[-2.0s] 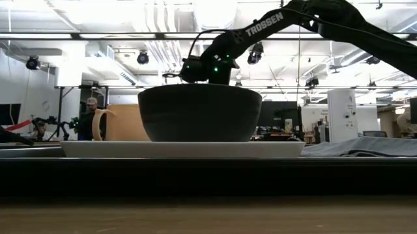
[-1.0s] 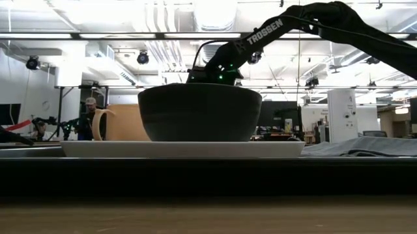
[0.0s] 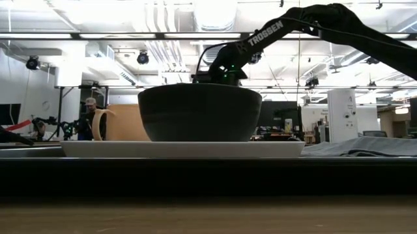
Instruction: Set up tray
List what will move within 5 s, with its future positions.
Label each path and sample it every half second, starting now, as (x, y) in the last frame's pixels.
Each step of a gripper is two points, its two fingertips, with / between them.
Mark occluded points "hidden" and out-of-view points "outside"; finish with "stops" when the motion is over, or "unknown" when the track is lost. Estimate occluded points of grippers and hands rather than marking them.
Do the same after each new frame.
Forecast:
fork with pale handle: hidden hidden hidden hidden hidden hidden hidden hidden hidden (304, 88) (312, 116)
robot's right gripper: (214, 149)/(224, 151) (220, 152)/(230, 153) (193, 123)/(201, 126) (209, 140)/(216, 142) (208, 141)/(218, 144) (216, 150)/(225, 153) (220, 153)/(227, 154) (230, 153)/(230, 153) (246, 98)/(246, 98) (305, 79)/(306, 79) (307, 119)/(308, 119)

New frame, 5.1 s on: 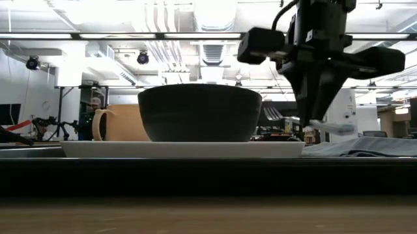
fork with pale handle: (311, 122) (315, 137) (319, 150) stops
robot's left gripper: outside outside outside outside outside (87, 54)/(94, 51) (59, 79)/(71, 76) (20, 98)/(33, 99) (8, 112)/(28, 112) outside/(11, 158) outside/(4, 170)
robot's right gripper: (311, 125)/(312, 125) (324, 158)/(325, 158) (305, 136)/(324, 140) (246, 30)/(261, 40) outside outside outside outside stops

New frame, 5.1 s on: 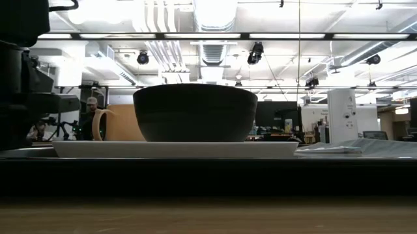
spoon with teal and white patterned handle: hidden hidden hidden hidden hidden (156, 7) (161, 9) (163, 11) (163, 11) (166, 14) (189, 23)
robot's left gripper: outside/(3, 169) outside (4, 123)/(8, 124) (104, 37)/(106, 37) (139, 5)/(141, 4) (158, 5)/(159, 4) (163, 8)/(165, 8) outside (164, 4)/(166, 4) (166, 11)/(168, 11) (162, 9)/(170, 8)

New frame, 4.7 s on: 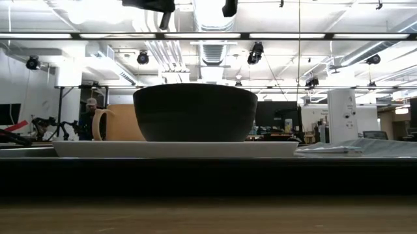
spoon with teal and white patterned handle: (167, 16) (203, 29) (311, 34) (337, 70) (352, 105) (353, 131) (347, 144) (344, 146) (345, 146) (349, 153) (349, 153)
robot's left gripper: (166, 11)/(168, 11) (156, 7)/(168, 7) (143, 2)/(154, 5) (141, 5)/(151, 10) (141, 5)/(152, 9) (141, 5)/(152, 9) (141, 5)/(152, 8) (142, 5)/(152, 9) (140, 11)/(149, 15) stops
robot's right gripper: outside outside (294, 23)/(294, 23) (316, 58)/(316, 58) (323, 101)/(323, 101) (331, 136)/(331, 136) (321, 138)/(321, 138) (318, 146)/(321, 149) (314, 139)/(319, 143) (304, 112)/(312, 122) (361, 84)/(371, 89)

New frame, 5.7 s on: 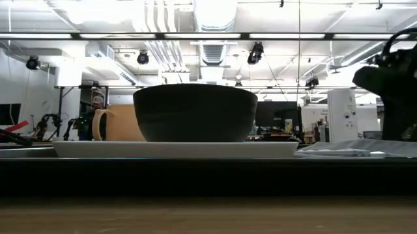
utensil with teal handle: hidden hidden hidden hidden hidden hidden (367, 124) (363, 148) (365, 150) stops
robot's left gripper: outside outside outside outside outside outside outside outside outside outside (146, 1)/(156, 4)
robot's right gripper: (388, 142)/(413, 145) (394, 156)/(416, 156) outside outside outside (391, 99)/(394, 99) (347, 127)/(350, 126) (342, 153)/(346, 153) (336, 157)/(349, 155) (299, 85)/(316, 86) (313, 23)/(323, 27)

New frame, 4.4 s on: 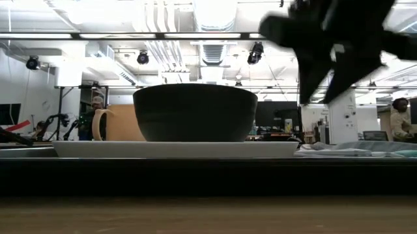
robot's left gripper: outside outside (133, 4)/(142, 9) (110, 30)/(117, 30) (108, 22)/(98, 11) (80, 18)/(61, 2) (82, 23)/(64, 10) (82, 24)/(64, 9) (82, 24)/(64, 9) (82, 24)/(65, 10) (86, 30)/(72, 15)
robot's right gripper: (307, 111)/(326, 111) (307, 19)/(318, 24) (344, 17)/(345, 25) (366, 4)/(362, 11) (366, 3)/(363, 8) (365, 6)/(363, 12) (373, 51)/(371, 56) outside outside outside outside

